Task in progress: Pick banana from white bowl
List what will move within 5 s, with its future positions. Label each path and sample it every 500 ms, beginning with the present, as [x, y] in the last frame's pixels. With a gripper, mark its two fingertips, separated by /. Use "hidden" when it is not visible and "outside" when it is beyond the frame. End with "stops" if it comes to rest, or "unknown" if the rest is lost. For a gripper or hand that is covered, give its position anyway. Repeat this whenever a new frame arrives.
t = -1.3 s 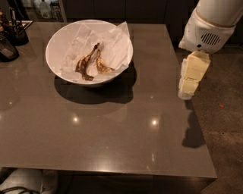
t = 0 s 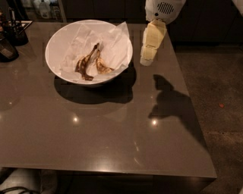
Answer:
robot gripper: [146, 64]/[144, 56] [133, 61]/[133, 54] [120, 58]/[121, 51] [109, 59]/[111, 52] [103, 62]/[108, 55] [99, 64]/[107, 57] [96, 66]/[104, 58] [95, 67]/[105, 58] [96, 69]/[105, 59] [96, 70]/[105, 60] [96, 71]/[105, 61]

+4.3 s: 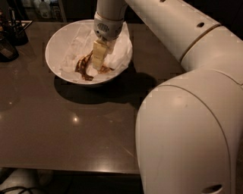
robot gripper: [96, 70]/[105, 60] [96, 71]/[105, 61] [98, 72]/[106, 63] [97, 73]/[106, 64] [96, 74]/[106, 65] [96, 75]/[107, 66] [96, 75]/[107, 66] [96, 76]/[107, 67] [95, 76]/[106, 68] [95, 76]/[105, 68] [98, 75]/[106, 68]

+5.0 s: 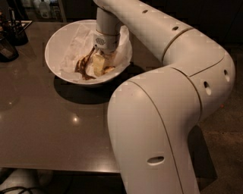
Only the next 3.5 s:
spotted yellow banana: [103, 66] [106, 63] [107, 60] [108, 59] [105, 57] [102, 58] [96, 64] [92, 70]
robot gripper: [98, 75]/[106, 68] [101, 73]/[106, 64] [103, 70]/[108, 61] [103, 68]/[107, 59] [100, 66]/[105, 57] [97, 67]/[101, 58] [91, 73]/[96, 64] [88, 80]/[92, 70]

